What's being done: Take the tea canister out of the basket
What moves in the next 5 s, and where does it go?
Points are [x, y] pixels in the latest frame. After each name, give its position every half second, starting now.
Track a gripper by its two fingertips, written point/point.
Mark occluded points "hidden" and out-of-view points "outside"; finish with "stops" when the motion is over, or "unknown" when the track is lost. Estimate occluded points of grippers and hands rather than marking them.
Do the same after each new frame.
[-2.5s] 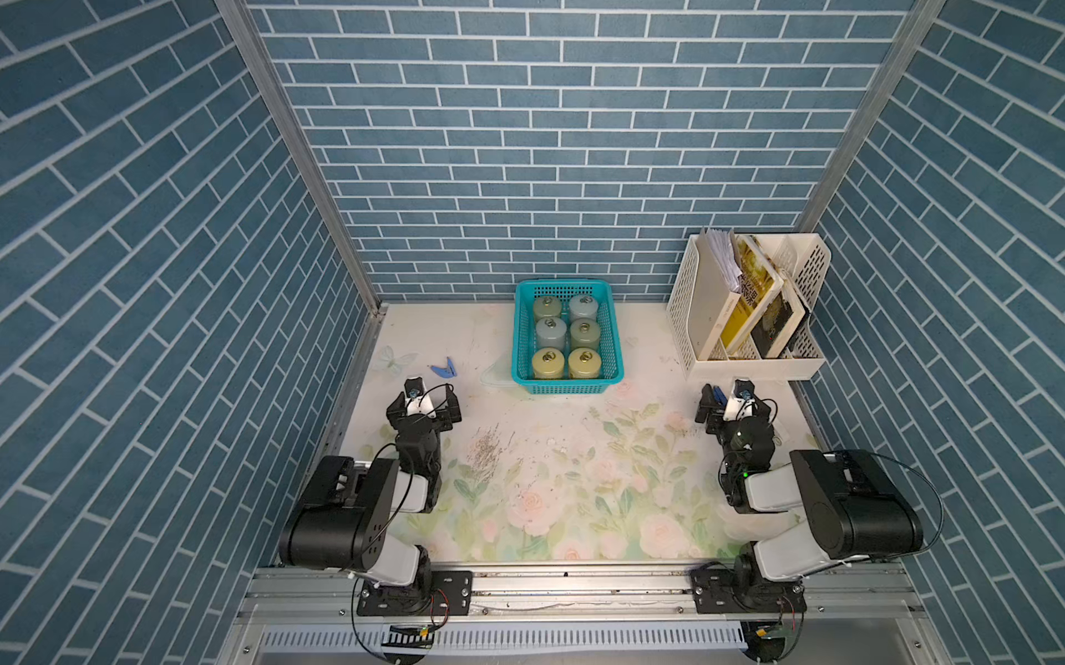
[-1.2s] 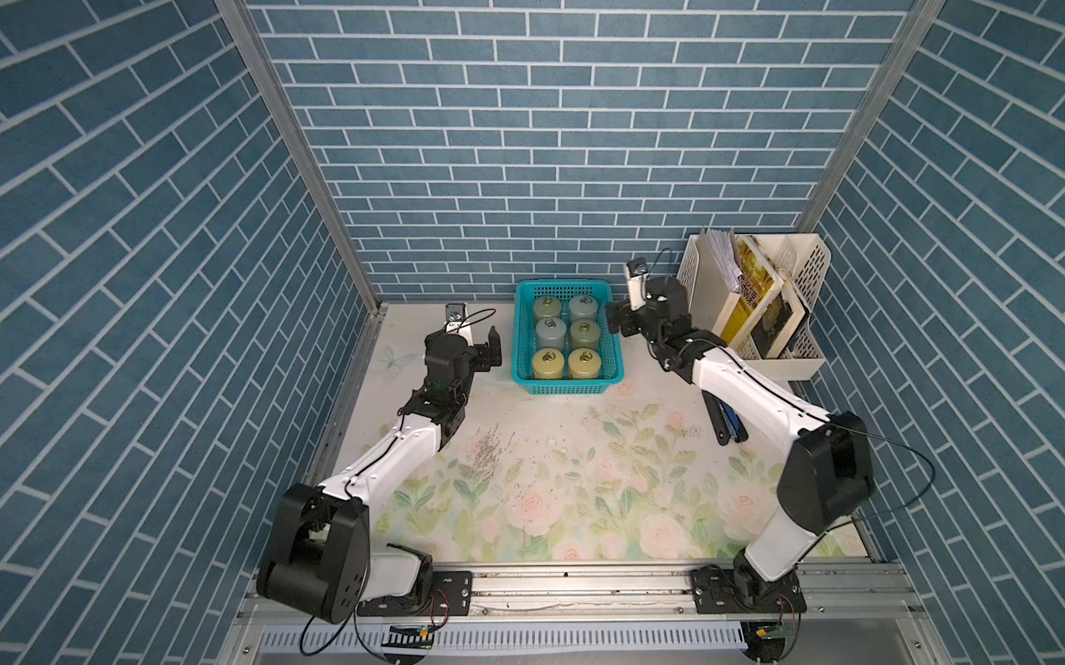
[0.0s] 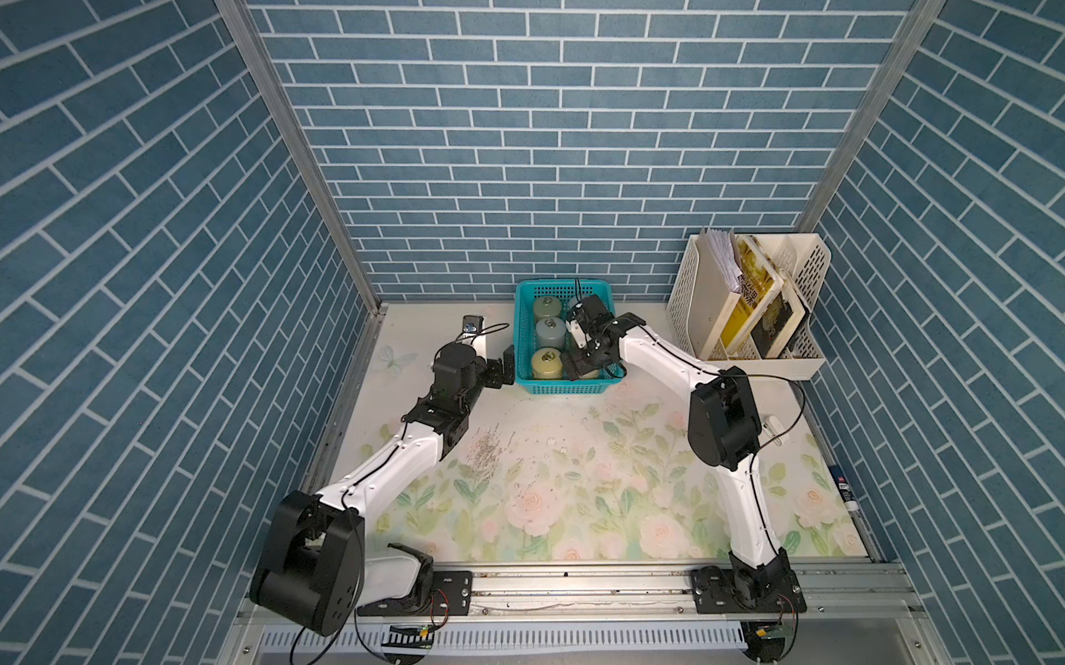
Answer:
yellow tea canister: [584, 364] [584, 364] [586, 361] [618, 352] [661, 411] [669, 418] stops
robot's left gripper: [470, 343]/[513, 348] [471, 340]/[514, 346] [482, 337]/[524, 347] [519, 338]/[558, 357] [577, 369]/[610, 395] [588, 373]/[620, 399] [590, 372]/[622, 398] [590, 371]/[622, 396] [576, 351]/[613, 374] [491, 332]/[532, 339] [466, 349]/[507, 351]
robot's right gripper: [567, 371]/[598, 358] [568, 371]/[596, 361] [571, 362]/[599, 352] [605, 354]/[639, 342] [651, 416]/[687, 410] [655, 419]/[690, 416] [655, 425]/[689, 422] [650, 422]/[691, 418] [644, 377]/[686, 374] [569, 353]/[606, 344] [530, 358]/[562, 347]

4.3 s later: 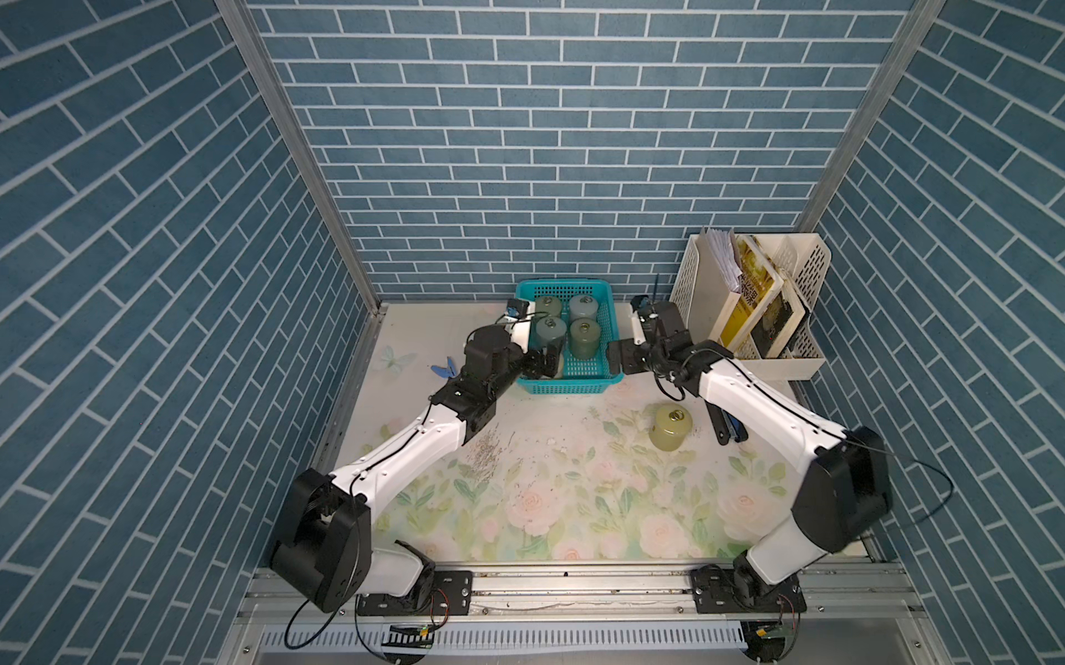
yellow tea canister: [548, 364] [548, 364] [548, 364] [548, 364] [562, 366] [576, 367] [591, 369] [614, 418] stops
robot's left gripper: [523, 327]/[563, 340] [464, 345]/[506, 348] [469, 351]/[509, 354] [473, 350]/[512, 353] [480, 348]/[519, 352] [513, 348]/[549, 357] [524, 342]/[558, 358] [550, 364]/[582, 383] stops
robot's right gripper: [607, 354]/[647, 348] [536, 353]/[570, 343] [530, 366]/[562, 356] [533, 368]/[562, 358] [535, 366]/[564, 356] [563, 348]/[593, 339] [579, 371]/[610, 356] [603, 428]/[633, 412] stops

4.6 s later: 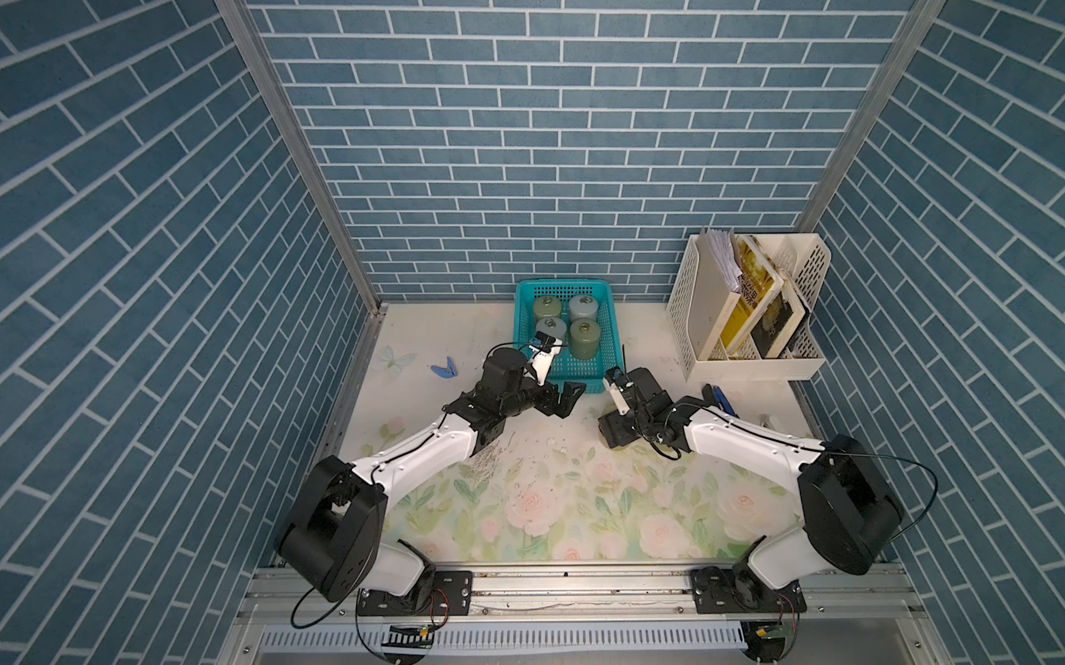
green tea canister: [584, 337] [584, 337] [584, 337] [584, 337] [584, 339] [584, 343] [584, 348] [582, 353] [579, 356] [568, 351] [551, 354]
robot's left gripper: [552, 369]/[585, 387] [550, 368]/[584, 386] [514, 343]/[553, 354] [504, 335]/[542, 339] [510, 341]/[546, 346] [511, 344]/[547, 349] [511, 344]/[547, 349] [510, 347]/[546, 351] [510, 347]/[546, 352] [504, 343]/[541, 349] [469, 333]/[509, 339]
robot's right gripper: [602, 428]/[632, 414] [598, 425]/[634, 410] [590, 358]/[630, 346] [575, 329]/[608, 314] [573, 331]/[602, 314] [567, 338]/[594, 321] [568, 340]/[591, 324] [566, 355]/[588, 338] [563, 364]/[588, 345] [561, 364]/[583, 347] [535, 345]/[559, 324]

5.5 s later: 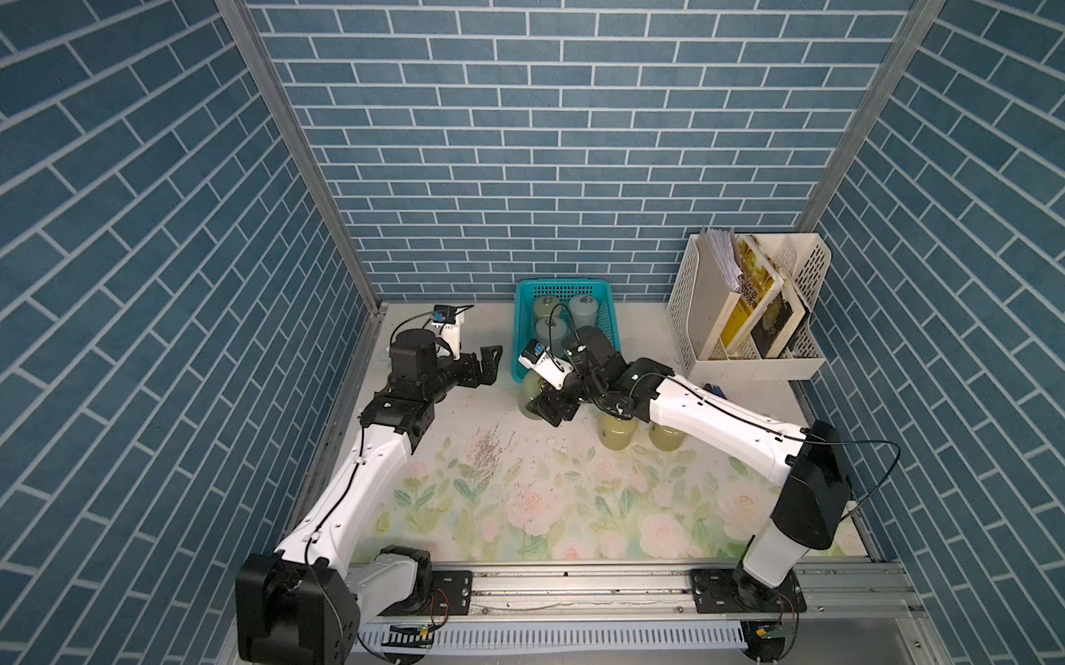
green tea canister: [538, 394] [567, 424] stops
robot's left gripper: [461, 345]/[501, 350] [483, 364]/[519, 368] [486, 361]/[523, 367] [484, 360]/[521, 366] [482, 345]/[520, 350] [483, 334]/[521, 337] [488, 341]/[525, 344] [489, 342]/[525, 346] stops
robot's right gripper: [530, 405]/[551, 375] [555, 437]/[577, 411] [551, 439]/[574, 414] [548, 436]/[575, 408] [535, 392]/[567, 366] [544, 327]/[578, 313] [535, 340]/[567, 327] [536, 339]/[567, 327] [538, 338]/[564, 327] [546, 352]/[572, 340] [552, 348]/[580, 333]

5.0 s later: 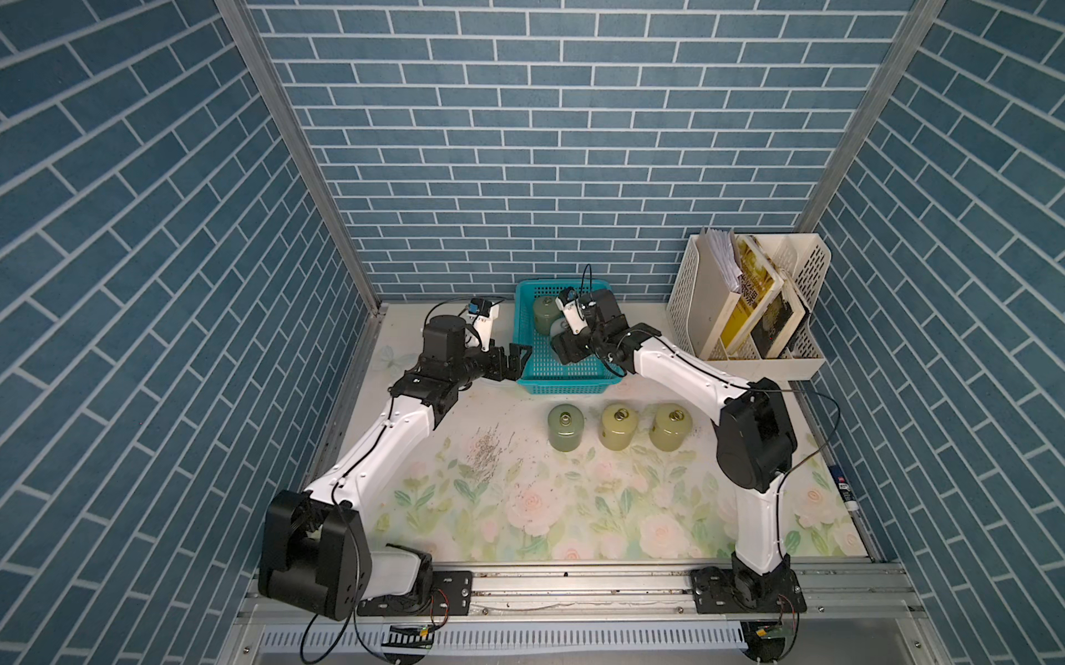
pale blue tea canister: [566, 337] [548, 372] [557, 439] [575, 470] stops
robot's left gripper: [495, 342]/[531, 350] [486, 333]/[524, 341] [492, 374]/[528, 384] [511, 415]/[546, 428] [510, 419]/[547, 431] [508, 416]/[546, 427] [506, 415]/[544, 426] [503, 396]/[543, 405] [498, 338]/[537, 340] [516, 327]/[552, 330] [522, 331]/[558, 333]
robot's right gripper: [552, 344]/[580, 329] [536, 384]/[562, 355] [546, 455]/[569, 420] [563, 482]/[587, 451] [557, 481]/[582, 453] [555, 480]/[581, 453] [554, 482]/[585, 452] [547, 462]/[581, 431] [564, 336]/[603, 323] [568, 310]/[599, 302] [565, 308]/[595, 300]

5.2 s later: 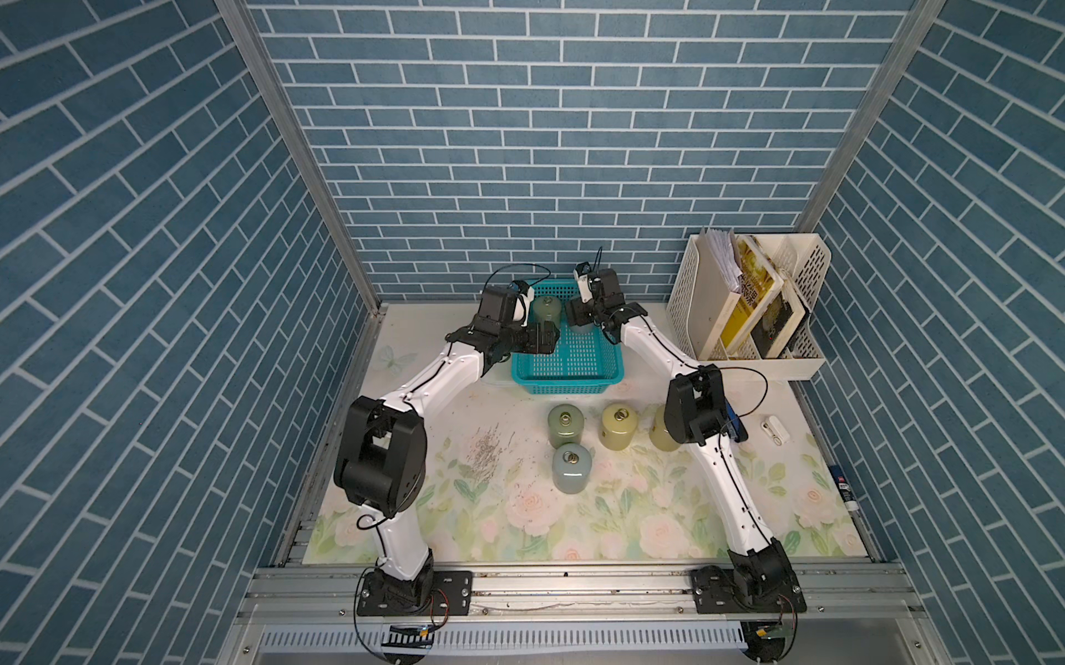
pale blue tea canister: [582, 313] [584, 314] [582, 316] [582, 316] [582, 320] [582, 340] [580, 349] [577, 349] [577, 351] [576, 337] [574, 323]
robot's left gripper: [523, 332]/[558, 334] [524, 334]/[559, 337] [522, 343]/[557, 345] [520, 342]/[555, 345] [518, 348]/[554, 351] [518, 348]/[553, 351] [518, 345]/[553, 348] [520, 354]/[555, 357] [519, 353]/[554, 357] [519, 353]/[554, 356] [516, 339]/[551, 345]
robot's right gripper: [565, 308]/[592, 299] [574, 316]/[593, 307] [570, 350]/[591, 338] [580, 291]/[583, 290] [580, 298]/[582, 298] [572, 329]/[581, 326] [561, 332]/[593, 320] [558, 344]/[590, 331] [561, 350]/[591, 338] [562, 357]/[588, 346] [556, 332]/[585, 318]

